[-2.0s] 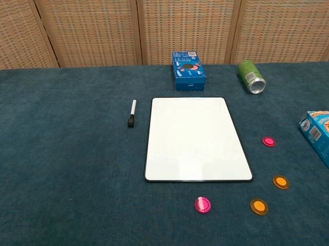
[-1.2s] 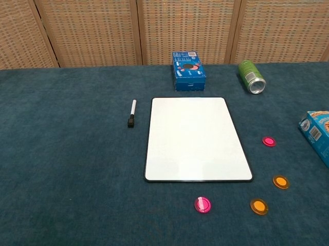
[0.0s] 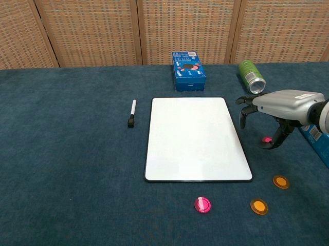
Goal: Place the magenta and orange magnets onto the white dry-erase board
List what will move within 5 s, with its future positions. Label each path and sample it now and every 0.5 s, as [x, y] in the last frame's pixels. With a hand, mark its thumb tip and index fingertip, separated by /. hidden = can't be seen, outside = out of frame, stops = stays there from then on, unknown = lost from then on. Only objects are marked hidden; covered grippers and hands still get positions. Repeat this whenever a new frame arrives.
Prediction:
magenta round magnet: [269, 141] [269, 141] [269, 142] [270, 143] [269, 140] [252, 116] [193, 72] [166, 126] stops
right robot hand: [261, 147]/[242, 128] [266, 152]/[251, 136] [273, 149]/[260, 135] [274, 148]/[266, 137] [274, 145]/[267, 135] [256, 121]/[250, 111] [197, 76]/[192, 67] [192, 89]/[168, 44] [234, 121]/[209, 93] [272, 170]/[248, 140] [279, 186]/[261, 157]

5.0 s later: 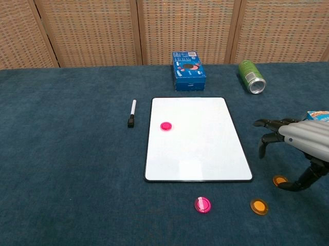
orange round magnet: [281, 182] [281, 182] [281, 182] [281, 182] [281, 182] [282, 182] [285, 181] [249, 118] [203, 99] [187, 124] [187, 124]
right robot hand: [279, 186]/[261, 157] [283, 189]/[269, 168] [283, 190]/[270, 170] [282, 192]/[271, 174] [284, 191]/[274, 175] [286, 190]/[277, 175] [288, 190]/[281, 174] [252, 126]/[246, 113] [205, 106]/[199, 94] [216, 104]/[194, 65] [254, 139]/[235, 120]

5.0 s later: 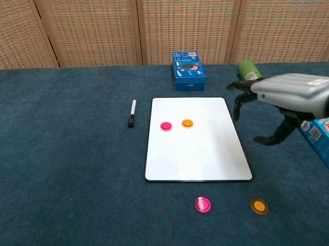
orange round magnet: [259, 207] [259, 207] [259, 207] [259, 207] [259, 207] [259, 207] [261, 207] [257, 195] [237, 154] [220, 125] [213, 128]
right robot hand: [254, 139]/[235, 120] [267, 192]/[243, 169] [263, 212]/[240, 188] [261, 215]/[239, 191] [260, 216]/[238, 193] [262, 219]/[240, 197] [261, 217]/[250, 203] [258, 206]/[247, 192] [236, 163]/[228, 153] [218, 131]/[213, 124] [211, 133]/[203, 120]

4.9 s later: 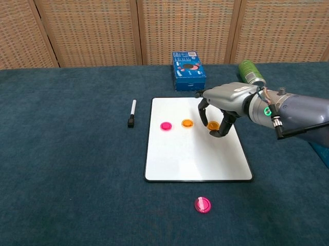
orange round magnet: [213, 126] [211, 136] [211, 136] [211, 136] [211, 136] [211, 136] [211, 136] [211, 136] hidden hidden [211, 136]
right robot hand: [211, 133]/[206, 125] [213, 135]/[190, 100] [291, 111]/[279, 56] outside outside outside outside outside outside outside outside
left robot hand: outside outside outside outside [25, 87]/[60, 11] [111, 119]/[182, 68] [151, 157]/[203, 125] [167, 179]/[211, 156] [180, 195]/[221, 174] [187, 205]/[227, 186] [187, 208]/[226, 192]

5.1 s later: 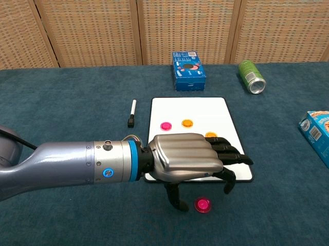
magenta round magnet: [203, 205] [203, 205] [203, 205] [204, 204] [201, 201] [191, 170] [183, 135] [189, 136] [187, 137] stops
left robot hand: [187, 209]/[226, 193] [190, 212]/[228, 196] [194, 211]/[227, 199] [197, 211]/[221, 203] [195, 209]/[211, 201] [185, 177]/[199, 170] [179, 143]/[191, 135] [185, 143]/[196, 135] [185, 144]/[195, 136] [183, 143]/[193, 135] [183, 142]/[195, 131]

